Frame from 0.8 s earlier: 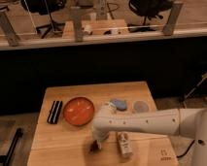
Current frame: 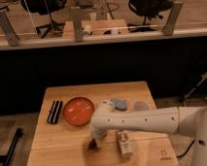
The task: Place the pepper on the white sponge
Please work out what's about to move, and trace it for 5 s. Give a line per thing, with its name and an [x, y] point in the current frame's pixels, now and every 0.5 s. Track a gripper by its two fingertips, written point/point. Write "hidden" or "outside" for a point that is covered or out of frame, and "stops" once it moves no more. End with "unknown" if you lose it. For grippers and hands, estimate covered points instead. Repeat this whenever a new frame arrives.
dark red pepper: [93, 144] [92, 142] [91, 140] [90, 138] [90, 135] [90, 132] [92, 129] [94, 127] [96, 124] [97, 119] [100, 115]
robot's right gripper: [94, 141]/[93, 139] [93, 139]/[92, 138] [92, 138]/[91, 136] [91, 136]/[90, 134] [91, 133]/[90, 131] [92, 130]/[90, 127] [93, 126]/[91, 125] [95, 124]/[94, 123] [96, 122]/[95, 121] [98, 117]/[97, 116] [99, 113]/[98, 112]

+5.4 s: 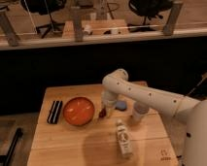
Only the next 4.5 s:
dark red pepper: [103, 113] [106, 110] [108, 108] [110, 107] [111, 106] [112, 106] [112, 105] [113, 105] stops
robot's right gripper: [104, 111]/[103, 110] [106, 109]/[105, 108] [109, 107]/[108, 106] [111, 106]/[110, 104] [112, 105]/[111, 104] [113, 104]/[112, 103] [113, 104]/[112, 103] [115, 105]/[112, 101] [119, 108]/[110, 98] [122, 110]/[110, 95]

